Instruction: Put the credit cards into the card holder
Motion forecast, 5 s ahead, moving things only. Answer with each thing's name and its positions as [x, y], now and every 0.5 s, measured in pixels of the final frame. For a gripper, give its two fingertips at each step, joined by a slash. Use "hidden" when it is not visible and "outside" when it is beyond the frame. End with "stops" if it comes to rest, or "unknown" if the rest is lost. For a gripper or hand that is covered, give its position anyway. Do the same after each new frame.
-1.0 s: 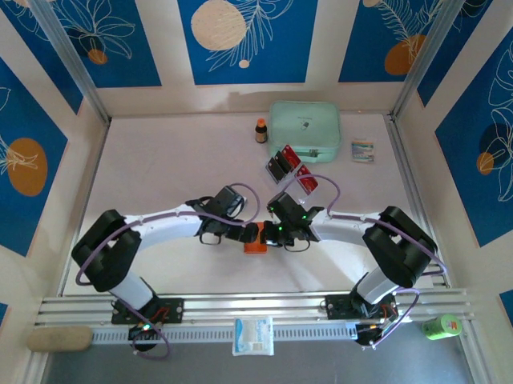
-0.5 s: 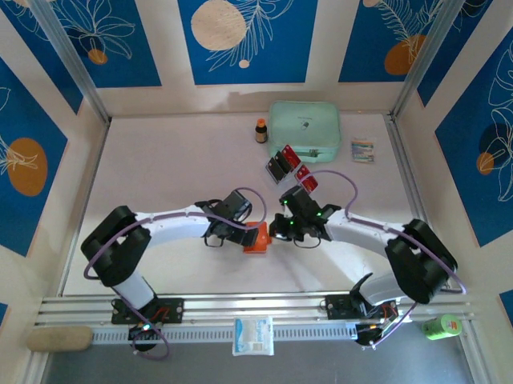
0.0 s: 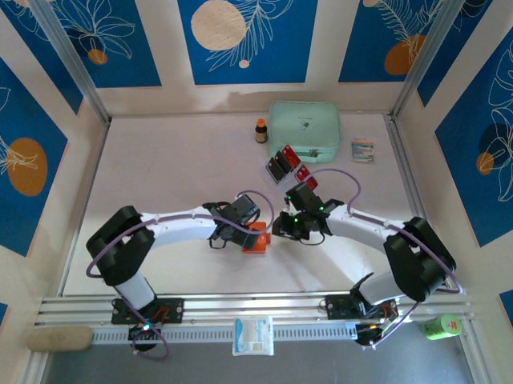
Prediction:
robot's left gripper: [224, 226]/[250, 238] [225, 226]/[250, 238] [225, 226]/[250, 238] [225, 226]/[250, 238] [225, 226]/[250, 238] [225, 226]/[250, 238] [225, 226]/[250, 238] [224, 226]/[249, 238] [223, 226]/[248, 238] [214, 213]/[242, 222] [169, 193]/[200, 193]
robot's right gripper: [275, 232]/[281, 234] [267, 233]/[275, 235] [272, 235]/[273, 235] [271, 234]/[274, 235] [273, 233]/[273, 233] [268, 233]/[268, 233] [263, 234]/[263, 234] [262, 235]/[262, 235] [262, 235]/[262, 235] [259, 218]/[270, 221] [303, 184]/[328, 195]

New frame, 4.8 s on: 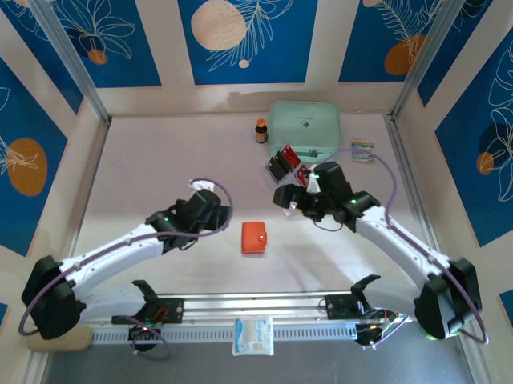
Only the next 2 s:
robot's left gripper: [192, 205]/[222, 209] [139, 184]/[171, 180] [140, 192]/[169, 191] [150, 185]/[178, 186] [151, 181]/[179, 183]
robot's right gripper: [276, 199]/[298, 208] [346, 173]/[370, 190] [352, 184]/[378, 195] [332, 184]/[358, 187] [328, 176]/[354, 177]

